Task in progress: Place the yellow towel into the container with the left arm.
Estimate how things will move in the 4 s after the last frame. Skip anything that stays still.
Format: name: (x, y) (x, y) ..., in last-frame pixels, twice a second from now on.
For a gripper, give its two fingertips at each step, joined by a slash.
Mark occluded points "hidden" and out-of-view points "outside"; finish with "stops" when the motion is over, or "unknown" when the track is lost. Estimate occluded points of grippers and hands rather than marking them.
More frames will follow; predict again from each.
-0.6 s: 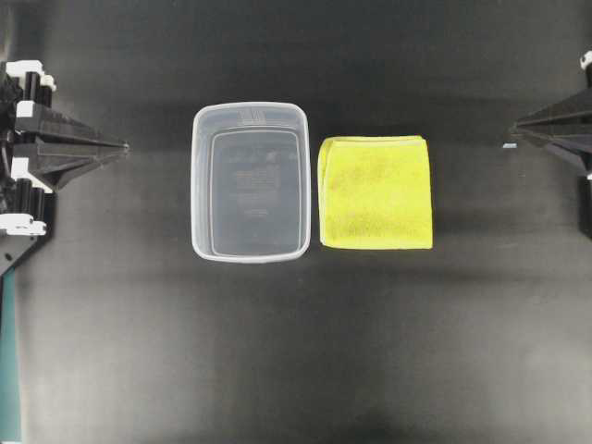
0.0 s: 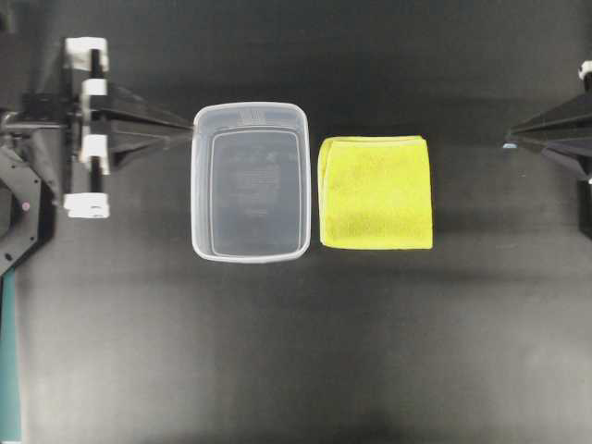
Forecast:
yellow towel: (376, 192) (376, 192) (376, 192) (376, 193) (377, 196) (378, 200) (339, 191) (299, 181) (260, 172)
left gripper: (194, 126)/(194, 131) (253, 127)/(249, 154) (312, 128)/(305, 176) (360, 135)/(350, 195) (363, 162)/(358, 201) (367, 190)/(366, 207) (322, 179)/(321, 193) (277, 169)/(276, 179) (232, 158)/(231, 166)
right gripper: (508, 133)/(507, 138) (524, 118)/(526, 143) (540, 103)/(545, 148) (554, 91)/(562, 152) (560, 91)/(570, 151) (567, 90)/(577, 150) stops

